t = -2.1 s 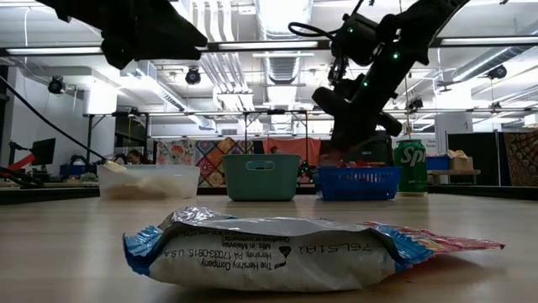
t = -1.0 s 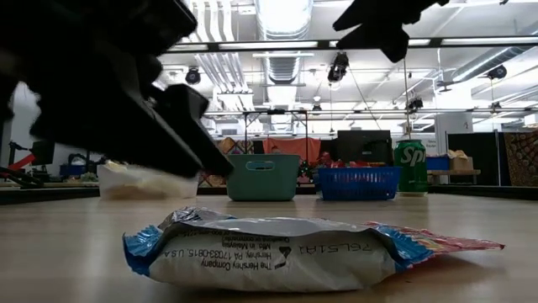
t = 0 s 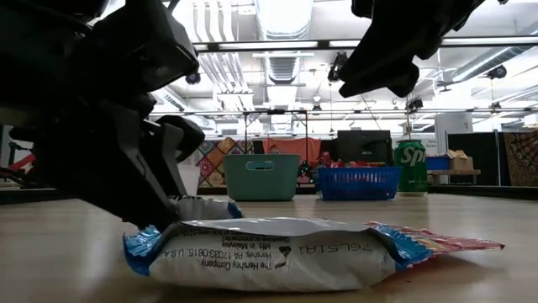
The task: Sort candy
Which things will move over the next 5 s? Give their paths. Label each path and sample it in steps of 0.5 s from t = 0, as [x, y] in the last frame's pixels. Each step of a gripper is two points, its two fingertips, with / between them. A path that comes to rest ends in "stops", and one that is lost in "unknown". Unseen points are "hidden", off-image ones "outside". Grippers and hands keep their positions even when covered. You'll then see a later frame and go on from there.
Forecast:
white and blue candy bar: [197, 211] [167, 125] [179, 64] [215, 59] [232, 69] [249, 57] [266, 44] [272, 39] [273, 40] [266, 85] hidden
robot's left gripper: [188, 231]/[177, 235] [168, 134]/[166, 134] [185, 61]/[185, 60] [206, 70]/[206, 69] [226, 82]/[226, 81] [264, 69]/[265, 67] [274, 48]/[275, 45] [275, 46]/[276, 42] [257, 57]/[261, 47] [211, 69]/[213, 61] [174, 105]/[177, 100]
robot's right gripper: [342, 79]/[343, 91] [353, 71]/[353, 84] [345, 76]/[347, 85] [325, 95]/[326, 102] [304, 56]/[304, 67] [301, 37]/[298, 52] [299, 34]/[296, 45] [295, 22]/[294, 25] [289, 32]/[289, 34] [280, 74]/[281, 75] [294, 119]/[295, 119]

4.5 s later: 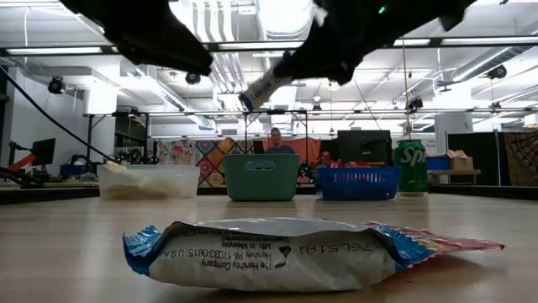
red Skittles packet: [425, 242] [425, 242] [425, 242] [425, 242] [425, 242] [394, 236] [356, 229] [318, 221] [314, 221] [320, 216] [324, 211]
robot's left gripper: [211, 69]/[213, 61] [174, 105]/[177, 100] [175, 111]/[180, 107] [168, 99]/[172, 90] [184, 122]/[186, 110] [187, 147]/[174, 132] [211, 97]/[200, 68] [222, 92]/[219, 69] [246, 117]/[251, 112] [275, 198]/[275, 198] [273, 222]/[273, 222]
robot's right gripper: [280, 74]/[281, 75] [294, 119]/[295, 119] [275, 130]/[282, 131] [271, 103]/[282, 105] [296, 52]/[303, 60] [397, 35]/[378, 57] [402, 173]/[374, 178] [326, 196]/[324, 191] [344, 151]/[349, 168] [353, 176]/[361, 192] [336, 197]/[347, 212]

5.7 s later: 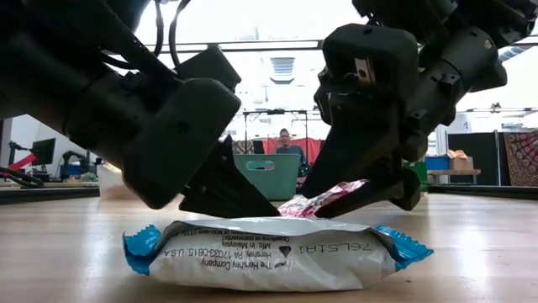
red Skittles packet: [323, 202] [320, 201] [324, 143] [337, 131] [355, 149] [367, 160] [369, 164] stops
white and blue candy bar: [275, 254] [275, 254] [275, 254] [275, 254] [275, 254] [275, 254] [275, 254] [275, 254] [275, 254] [276, 255] [264, 231]
robot's left gripper: [270, 225]/[270, 225] [270, 215]/[270, 215] [243, 148]/[243, 148] [219, 92]/[219, 92] [216, 96]/[216, 96] [216, 97]/[216, 97] [195, 100]/[194, 99] [173, 105]/[134, 64] [224, 180]/[194, 154] [252, 235]/[244, 252] [245, 248]/[241, 256]
robot's right gripper: [310, 192]/[321, 211] [315, 203]/[316, 204] [323, 166]/[323, 166] [338, 101]/[338, 101] [360, 130]/[361, 130] [359, 140]/[365, 140] [351, 114]/[357, 116] [340, 86]/[345, 90] [351, 62]/[354, 68] [356, 56]/[358, 62] [360, 62]/[361, 68]

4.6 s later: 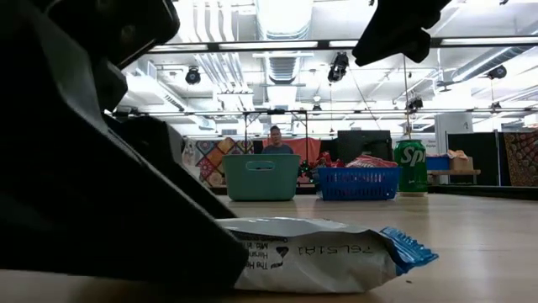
white and blue candy bar: [277, 255] [261, 225] [173, 141] [206, 101] hidden hidden hidden hidden hidden hidden hidden
robot's left gripper: [250, 243]/[241, 265] [237, 238]/[235, 241] [165, 144]/[163, 143] [196, 86]/[197, 86] [247, 125]/[249, 126] [251, 127]/[258, 125] [232, 59]/[233, 53] [138, 31]/[133, 27] [115, 34]/[115, 34] [106, 32]/[106, 32] [124, 74]/[124, 74]
robot's right gripper: [356, 56]/[358, 63] [363, 62]/[365, 68] [374, 54]/[376, 60] [371, 70]/[373, 76] [369, 73]/[371, 79] [367, 81]/[369, 87] [344, 92]/[344, 94] [356, 65]/[355, 66] [378, 52]/[377, 54] [396, 54]/[395, 56] [412, 68]/[410, 70]

